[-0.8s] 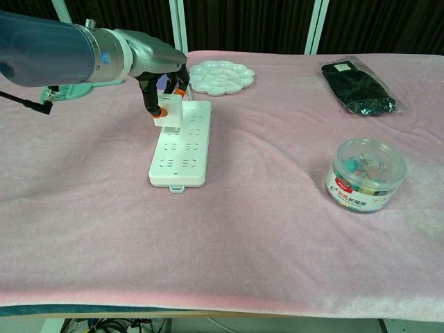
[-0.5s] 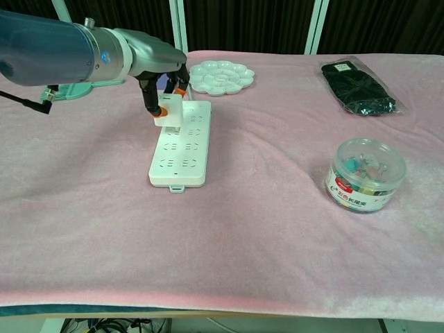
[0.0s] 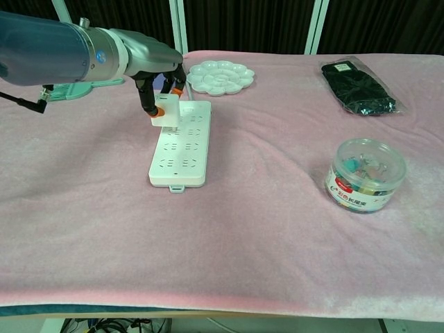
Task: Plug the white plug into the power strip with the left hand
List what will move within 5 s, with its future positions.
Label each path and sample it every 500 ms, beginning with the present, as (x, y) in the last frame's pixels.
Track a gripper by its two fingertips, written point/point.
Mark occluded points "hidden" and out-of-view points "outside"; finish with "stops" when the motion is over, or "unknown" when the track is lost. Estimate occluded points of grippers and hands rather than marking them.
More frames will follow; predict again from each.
white plug: (166, 111) (167, 114) (168, 117) (169, 119) (168, 120) stops
black gripper with orange fingertips: (161, 114)/(174, 96) (163, 117)/(176, 99) (164, 121)/(178, 103) (167, 125)/(181, 109) (170, 129)/(183, 115) (169, 133)/(182, 119) (173, 137)/(185, 125) (171, 129)/(197, 99) (131, 115)/(172, 66) (76, 103)/(124, 46) outside

